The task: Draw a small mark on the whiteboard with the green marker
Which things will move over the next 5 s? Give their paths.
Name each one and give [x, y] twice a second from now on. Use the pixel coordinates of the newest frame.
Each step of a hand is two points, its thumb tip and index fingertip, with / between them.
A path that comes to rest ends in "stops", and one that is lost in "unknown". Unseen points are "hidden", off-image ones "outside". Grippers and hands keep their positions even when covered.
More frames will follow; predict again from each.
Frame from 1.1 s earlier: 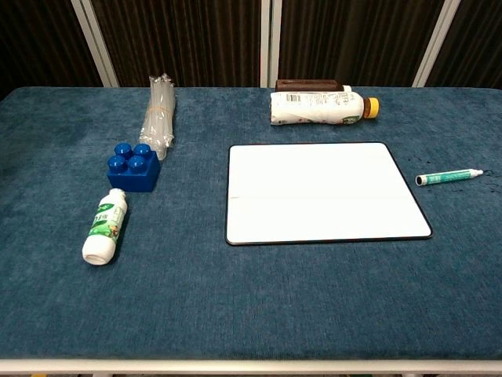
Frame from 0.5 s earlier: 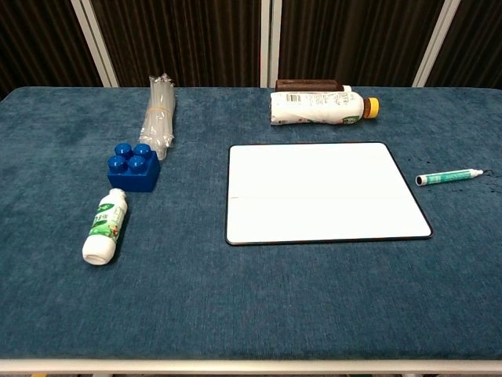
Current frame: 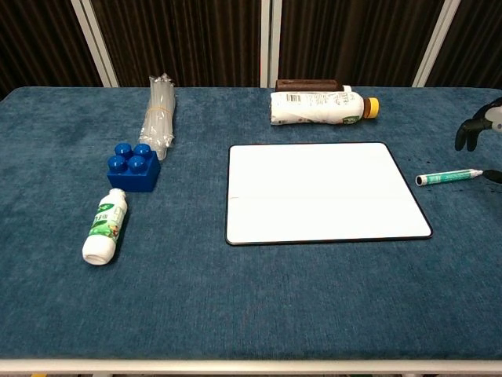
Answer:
green and white marker: [449, 177] [449, 177] [449, 177] [434, 167] [342, 141] [297, 146] [274, 168] [284, 158] [294, 155] [354, 132] [428, 163]
right robot hand: [484, 174]/[458, 148] [457, 181]/[439, 164] [444, 185]/[433, 173] [427, 173]/[418, 160] [340, 142]/[337, 124] [294, 143]/[293, 126] [269, 167]/[267, 152] [281, 157]/[279, 142] [291, 155]/[288, 140] [350, 135]/[346, 120] [427, 168]/[414, 150]

